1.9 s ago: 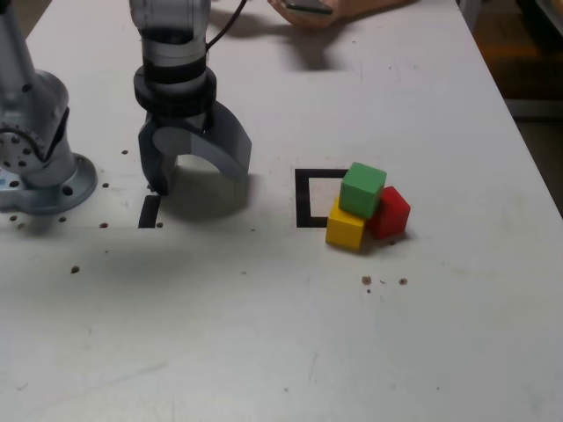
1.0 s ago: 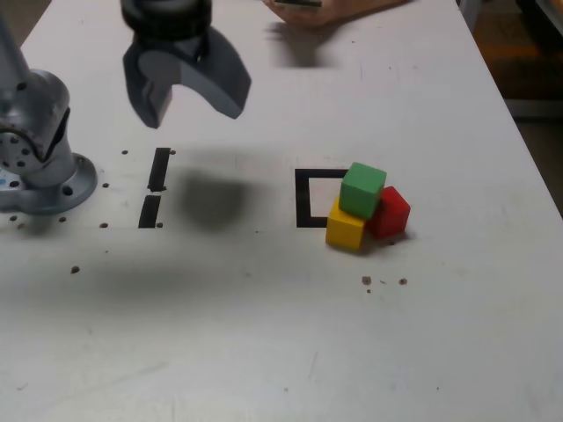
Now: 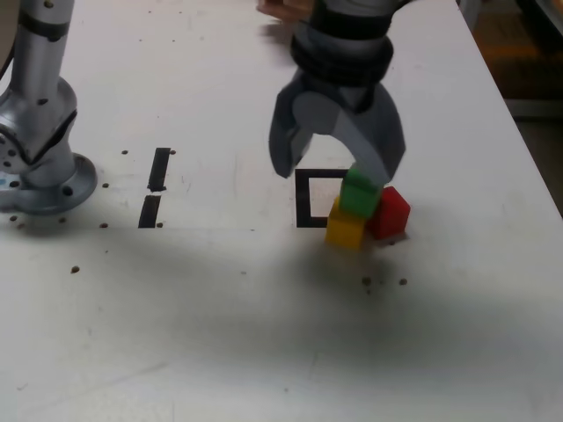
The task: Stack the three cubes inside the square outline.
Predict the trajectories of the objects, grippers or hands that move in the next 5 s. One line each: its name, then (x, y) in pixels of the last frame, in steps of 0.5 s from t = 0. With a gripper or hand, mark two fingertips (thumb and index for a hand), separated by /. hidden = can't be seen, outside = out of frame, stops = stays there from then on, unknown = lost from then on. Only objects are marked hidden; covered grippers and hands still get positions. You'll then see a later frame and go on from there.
green cube: (362, 190) (362, 190) (362, 190) (355, 190) (338, 154) (265, 104) (254, 122) (241, 132) stops
gripper: (371, 204)/(291, 165) (400, 225)/(321, 186) (398, 216)/(328, 183) (354, 209)/(328, 196) (335, 175)/(326, 171) (250, 111)/(240, 108) (255, 137)/(236, 133) (273, 149)/(210, 132) (306, 118)/(234, 94) (339, 127)/(275, 86) (343, 170)/(307, 109)

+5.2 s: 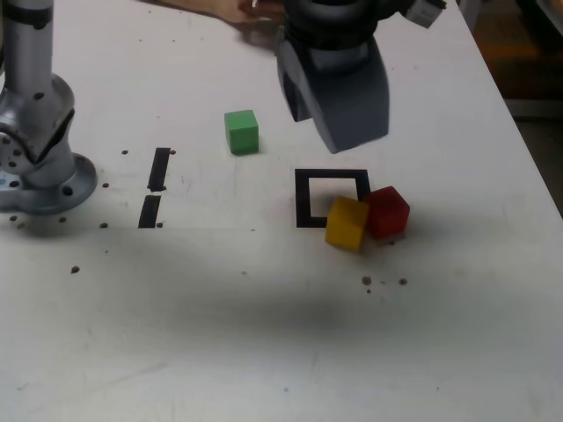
red cube: (386, 213) (386, 213) (386, 213) (386, 213) (386, 215) (385, 218) (381, 198) (377, 178) (359, 170) (332, 171) (326, 185)
yellow cube: (347, 223) (347, 223) (347, 223) (347, 223) (346, 226) (341, 236) (340, 240) (339, 245) stops
hand on the left: (262, 15)/(249, 5) (256, 14)/(245, 4) stops
gripper: (354, 178)/(317, 117) (398, 229)/(355, 168) (425, 243)/(378, 185) (412, 242)/(366, 184) (427, 257)/(377, 203) (405, 274)/(369, 238) (389, 252)/(389, 252) (409, 193)/(409, 193) (346, 183)/(346, 183) (323, 186)/(323, 186) (332, 203)/(315, 201)

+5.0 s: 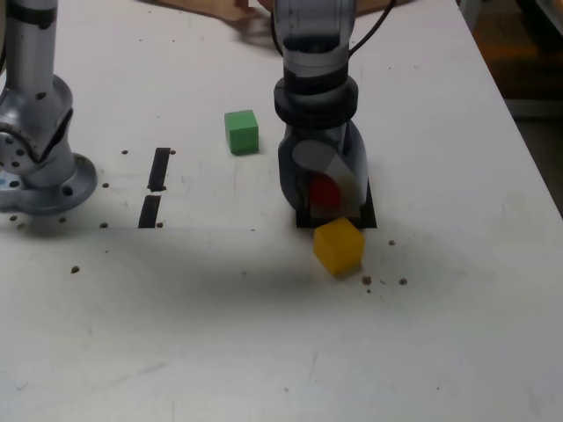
gripper: (332, 203)/(315, 201) (366, 212)/(315, 208) (384, 208)/(313, 199) (365, 162)/(289, 146) (341, 178)/(269, 143) (348, 245)/(283, 201) (365, 275)/(303, 229) (372, 291)/(312, 247) (347, 269)/(329, 258) (331, 260)/(329, 258) (333, 240)/(332, 239)

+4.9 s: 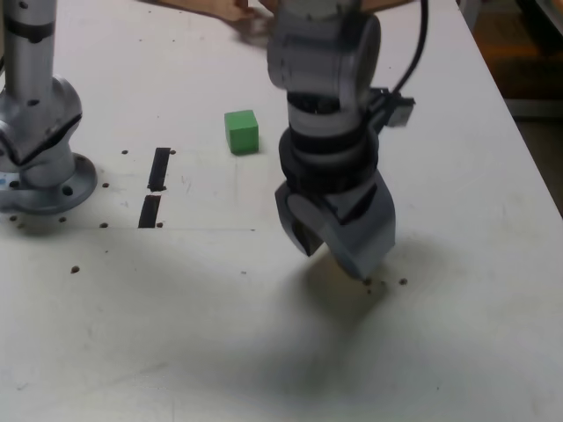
green cube: (241, 132) (241, 132) (241, 132) (241, 132) (241, 132) (241, 132) (241, 132) (241, 132) (241, 132) (233, 129) (224, 125)
yellow cube: hidden (318, 166) (323, 164) (328, 161) (333, 159) stops
gripper: (334, 249)/(333, 248) (326, 186)/(324, 186) (326, 174)/(322, 173) (337, 179)/(325, 177) (360, 188)/(317, 182) (377, 191)/(311, 180) (362, 133)/(291, 121) (291, 101)/(222, 84) (270, 116)/(205, 107) (282, 140)/(221, 134) (222, 139)/(215, 138)

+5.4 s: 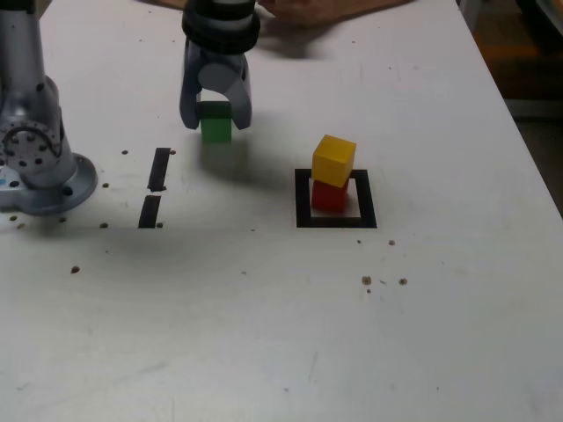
green cube: (216, 121) (243, 97) (290, 105) (321, 123) (328, 128) (328, 132) stops
gripper: (198, 120)/(198, 120) (222, 89)/(222, 89) (276, 102)/(276, 102) (310, 120)/(310, 120) (326, 129)/(309, 122) (354, 138)/(319, 127) (385, 149)/(310, 125) (347, 90)/(265, 73) (249, 147)/(173, 131) (245, 180)/(171, 167) (247, 186)/(174, 173)

